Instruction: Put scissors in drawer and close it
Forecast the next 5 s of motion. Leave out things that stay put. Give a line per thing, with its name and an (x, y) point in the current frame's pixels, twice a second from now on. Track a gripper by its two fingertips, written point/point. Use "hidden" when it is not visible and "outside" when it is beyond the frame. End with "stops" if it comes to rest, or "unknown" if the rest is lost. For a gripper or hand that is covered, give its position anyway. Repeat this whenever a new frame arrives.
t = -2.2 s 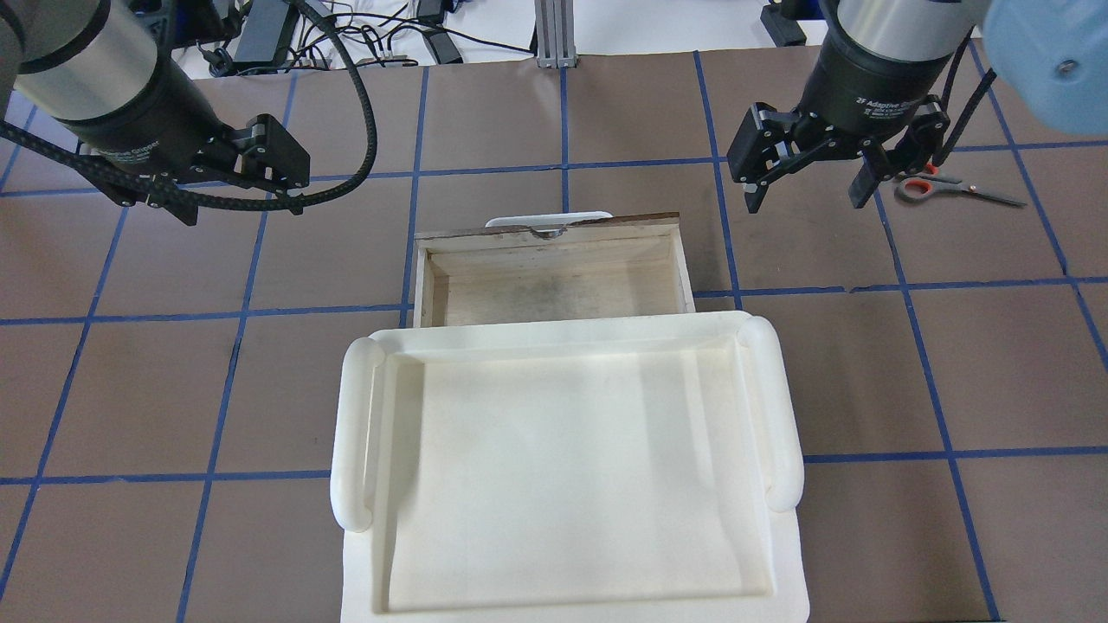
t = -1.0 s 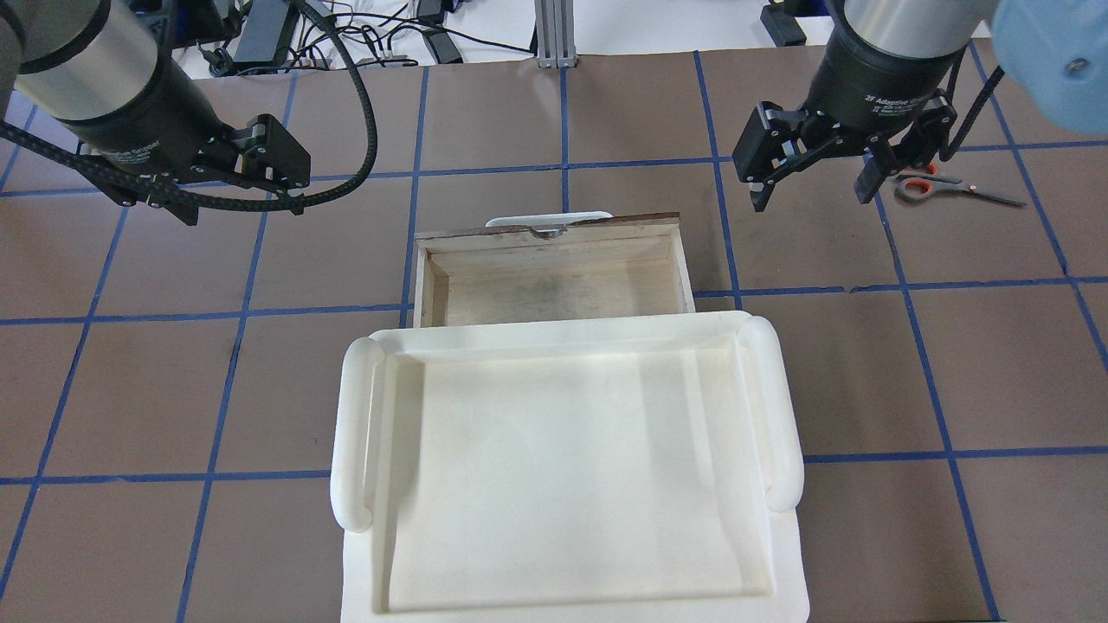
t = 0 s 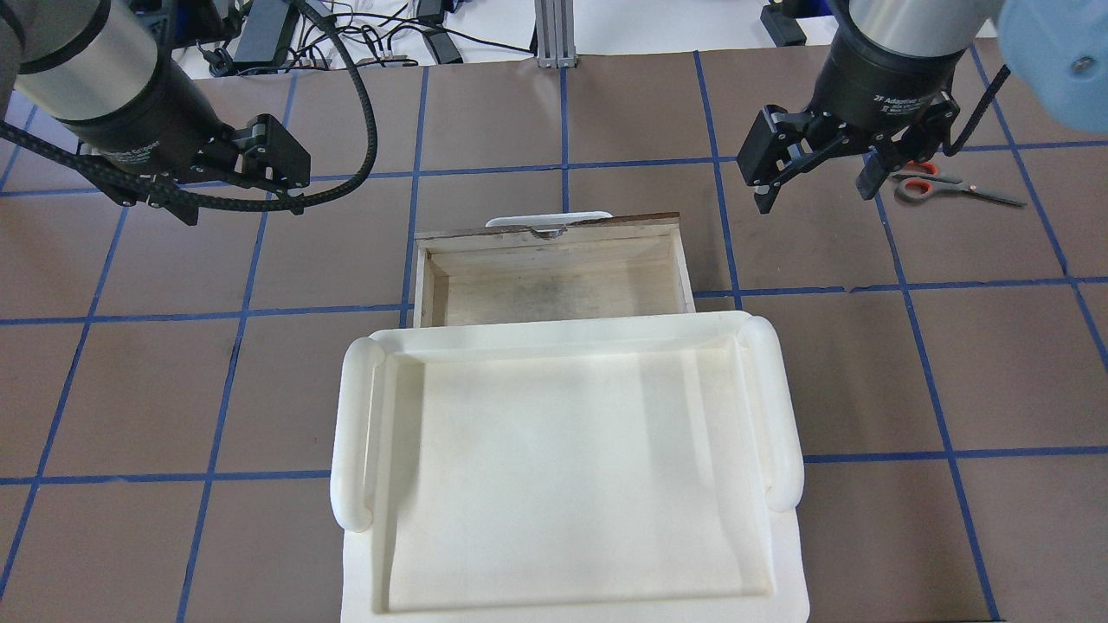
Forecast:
robot's right gripper: (764, 206)/(859, 193) (768, 195)/(857, 174) (835, 181)/(902, 136) (905, 175)/(947, 123) (938, 174)/(964, 121) (958, 176)/(974, 122) (969, 186)/(981, 135) (964, 199)/(973, 150) (954, 206)/(964, 159) (950, 211)/(959, 166) (949, 207)/(956, 170)

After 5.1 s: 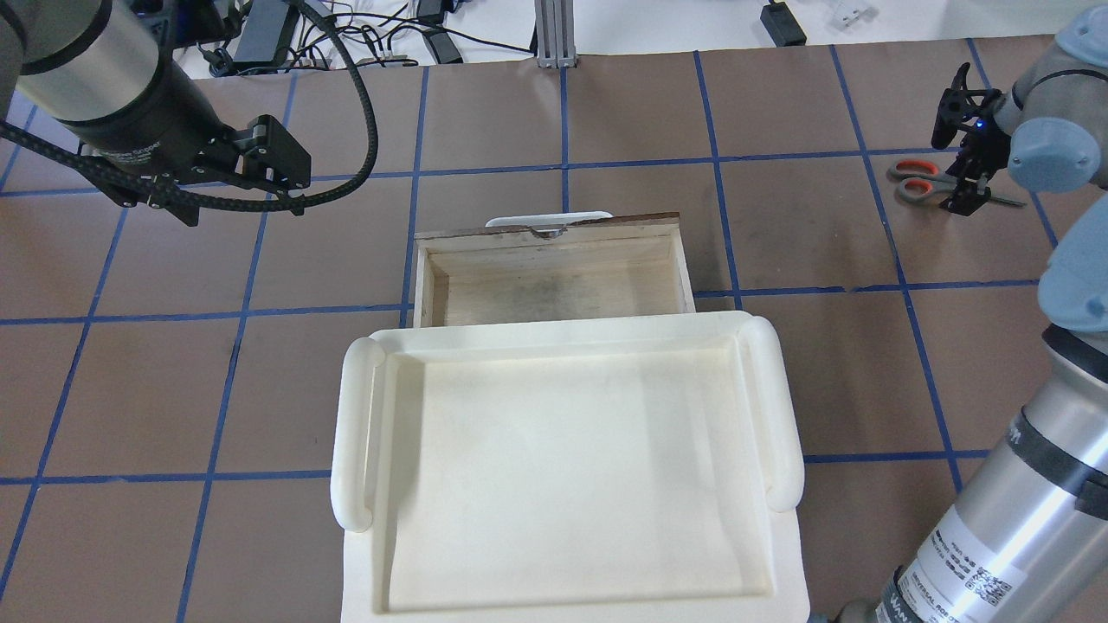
orange and grey scissors: (947, 185) (949, 180) (951, 169) (930, 142) (834, 142) (716, 164) (626, 204) (573, 249) (564, 269) (554, 283) (551, 291)
robot's left gripper: (200, 216)/(297, 206) (200, 216)/(297, 206) (200, 216)/(297, 206) (200, 216)/(297, 206) (200, 216)/(297, 206) (199, 216)/(297, 205) (199, 216)/(297, 205) (200, 217)/(297, 206) (199, 217)/(297, 206) (196, 218)/(295, 207) (190, 246)/(291, 235)
robot's right gripper: (949, 206)/(956, 172) (950, 197)/(954, 180) (959, 180)/(962, 163) (937, 154)/(939, 136) (850, 150)/(850, 130) (725, 173)/(725, 152) (618, 219)/(617, 196) (582, 259)/(579, 237) (575, 281)/(572, 259) (566, 293)/(563, 272) (562, 295)/(559, 275)

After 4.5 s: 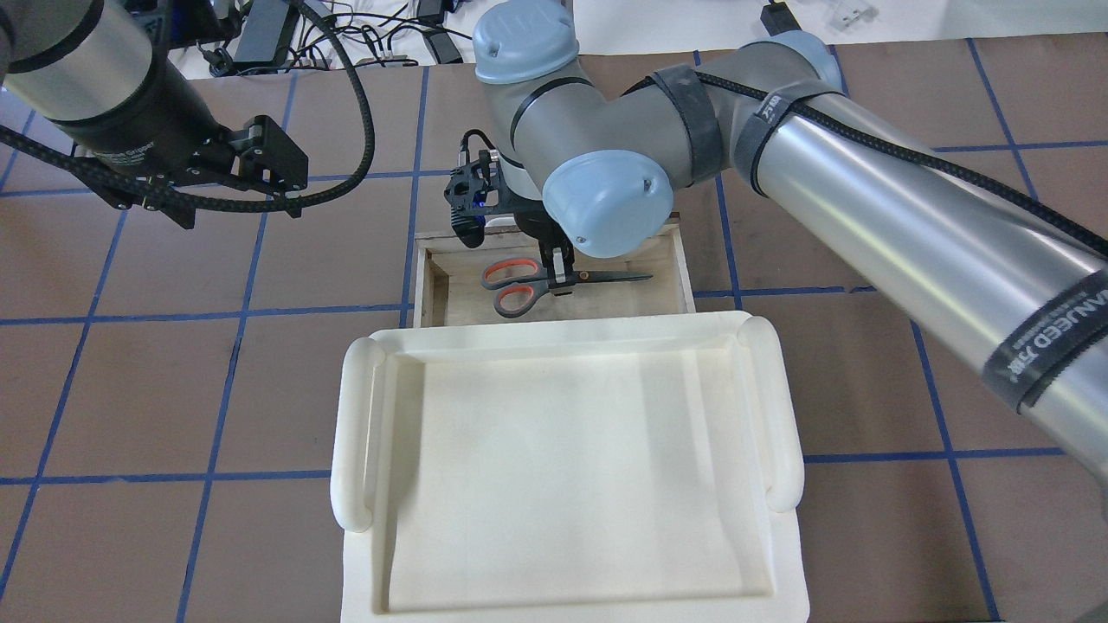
robot's left gripper: (196, 220)/(295, 209) (190, 246)/(291, 234) (195, 241)/(295, 230) (215, 258)/(310, 247) (276, 229)/(365, 217) (388, 189)/(470, 175) (471, 181)/(545, 168) (502, 180)/(571, 170) (516, 190)/(581, 184) (519, 203)/(582, 199) (520, 214)/(581, 211)
robot's right gripper: (565, 293)/(562, 272) (562, 296)/(559, 275) (561, 298)/(556, 257) (558, 267)/(578, 201) (600, 203)/(667, 165) (654, 180)/(735, 165) (743, 172)/(830, 156) (770, 176)/(861, 165) (753, 198)/(843, 191) stops

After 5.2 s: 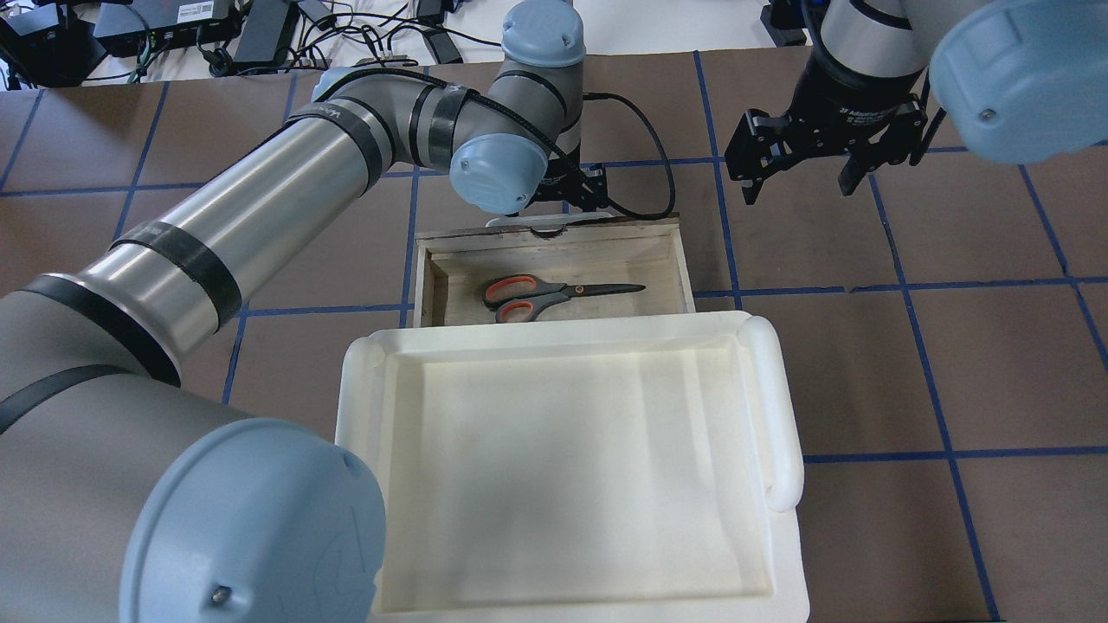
orange and grey scissors: (549, 296) (551, 299) (554, 307) (554, 318) (552, 327) hidden hidden hidden hidden hidden hidden
wooden drawer with white handle: (552, 280) (555, 285) (557, 293) (557, 303) (554, 320) (553, 338) (554, 354) (556, 370) hidden hidden hidden
robot's left gripper: (519, 221)/(580, 219) (522, 231)/(584, 228) (526, 236)/(589, 234) (524, 246)/(589, 244) (516, 260)/(583, 258) (510, 281)/(577, 280) (512, 301)/(580, 301) (508, 313)/(577, 313) (508, 323)/(577, 324) (505, 333)/(575, 334) (506, 337)/(577, 339)

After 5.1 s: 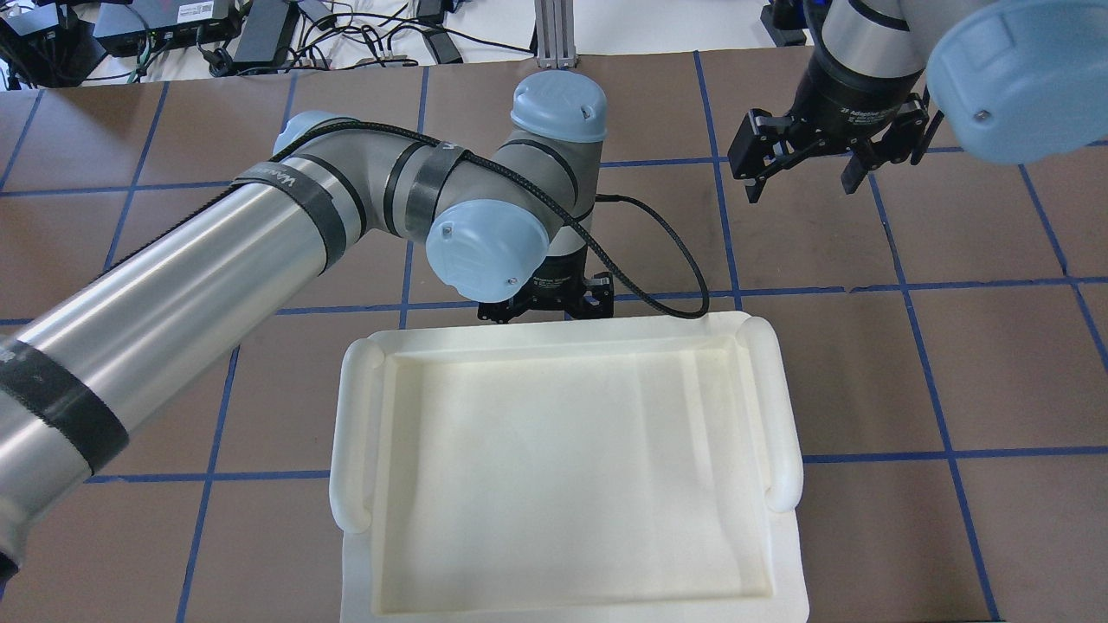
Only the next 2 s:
robot's left gripper: (507, 336)/(577, 337) (506, 296)/(579, 296) (466, 252)/(545, 251) (427, 231)/(515, 235) (362, 211)/(453, 208)

